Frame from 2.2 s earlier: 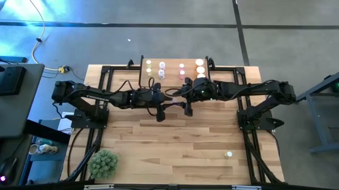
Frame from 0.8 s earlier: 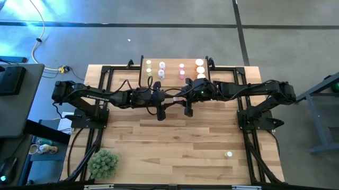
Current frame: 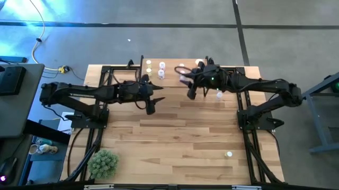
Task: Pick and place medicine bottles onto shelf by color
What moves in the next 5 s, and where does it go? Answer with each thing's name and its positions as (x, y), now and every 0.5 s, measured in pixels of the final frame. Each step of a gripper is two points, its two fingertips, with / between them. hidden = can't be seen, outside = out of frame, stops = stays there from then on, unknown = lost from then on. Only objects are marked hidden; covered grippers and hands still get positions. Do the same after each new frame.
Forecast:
robot's left gripper: (164, 89)/(166, 98) (157, 85)/(159, 93) stops
robot's right gripper: (180, 80)/(182, 76) (180, 78)/(182, 75) (180, 83)/(181, 80) (179, 82)/(181, 79) (180, 80)/(182, 78) (180, 81)/(183, 76) (179, 78)/(183, 73) (183, 76)/(186, 71) (196, 76)/(200, 71) (212, 83)/(216, 79) (221, 91)/(226, 89)

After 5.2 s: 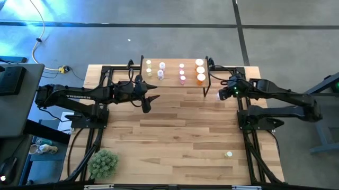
robot's right gripper: (222, 91)/(228, 89) (224, 88)/(230, 87) (224, 89)/(230, 88) (224, 95)/(230, 95) (220, 92)/(225, 93) (219, 93)/(224, 94) stops

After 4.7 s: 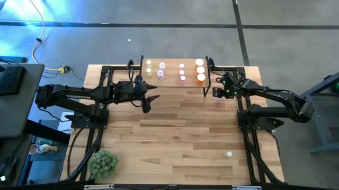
pale lavender bottle: (218, 97) (219, 96) hidden (216, 70) (200, 80) (184, 91) (174, 100) (170, 103) (169, 102) (168, 102) (163, 99)
robot's left gripper: (157, 88)/(160, 95) (157, 88)/(160, 95) (157, 88)/(160, 95) (157, 88)/(159, 96) (157, 92)/(158, 99) (162, 97)/(163, 105) (166, 101)/(167, 109) (169, 99)/(170, 107) (169, 101)/(170, 105) (168, 101)/(169, 106) (164, 98)/(164, 103)
robot's right gripper: (217, 95)/(222, 96) (219, 95)/(223, 95) (227, 88)/(230, 88) (225, 70)/(228, 70) (201, 79)/(204, 77) (181, 96)/(183, 93) (171, 103)/(173, 100) (170, 102)/(171, 100) (170, 102)/(171, 99) (168, 97)/(170, 91) (168, 81)/(170, 73)

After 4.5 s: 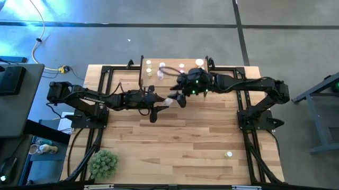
pale lavender bottle: (168, 102) (163, 99) (160, 96) (160, 93) (160, 93) (160, 91) (160, 87) (161, 80) (162, 74) (160, 77) (158, 76)
robot's left gripper: (168, 101)/(169, 106) (164, 98)/(164, 103) (162, 95)/(163, 100) (161, 92)/(163, 97) (161, 92)/(163, 97) (161, 90)/(162, 95) (160, 89)/(162, 97) (152, 84)/(156, 92) (149, 84)/(153, 93) stops
robot's right gripper: (168, 97)/(170, 91) (168, 81)/(170, 73) (161, 90)/(161, 82) (159, 96)/(159, 88) (159, 96)/(160, 88) (160, 94)/(160, 90) (160, 93)/(160, 89) (159, 80)/(160, 75) (161, 78)/(163, 74) (159, 82)/(161, 78) (154, 77)/(155, 73)

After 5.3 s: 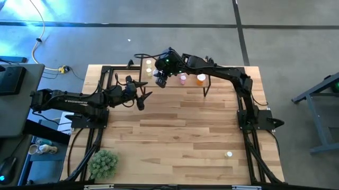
pale lavender bottle: (157, 74) (160, 73) (162, 76) (162, 79) stops
robot's right gripper: (155, 75)/(157, 71) (158, 75)/(159, 71) (161, 80)/(163, 76) (161, 82)/(162, 78) (161, 81)/(163, 78) (160, 82)/(163, 76) (163, 80)/(166, 74) (172, 87)/(174, 80) (184, 92)/(186, 85) (198, 99)/(202, 94) (209, 112)/(213, 107)

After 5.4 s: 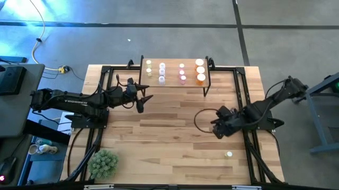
yellow bottle with white cap: (228, 155) hidden hidden (228, 155) (228, 155) (228, 154) (228, 154) (227, 153) (219, 153) (204, 149) (186, 142)
robot's left gripper: (149, 87)/(153, 95) (149, 87)/(153, 95) (149, 87)/(153, 95) (149, 87)/(153, 95) (149, 87)/(153, 95) (149, 87)/(153, 95) (149, 87)/(153, 95) (149, 87)/(153, 95) (150, 88)/(153, 96) (152, 97)/(153, 105) (152, 105)/(152, 114)
robot's right gripper: (214, 126)/(218, 122) (221, 141)/(225, 136) (228, 154)/(232, 149) (233, 161)/(237, 156) (229, 160)/(233, 155) (226, 157)/(230, 151) (227, 154)/(229, 151) (226, 154)/(228, 151) (218, 154)/(219, 151) (202, 152)/(203, 150) (184, 145)/(184, 142)

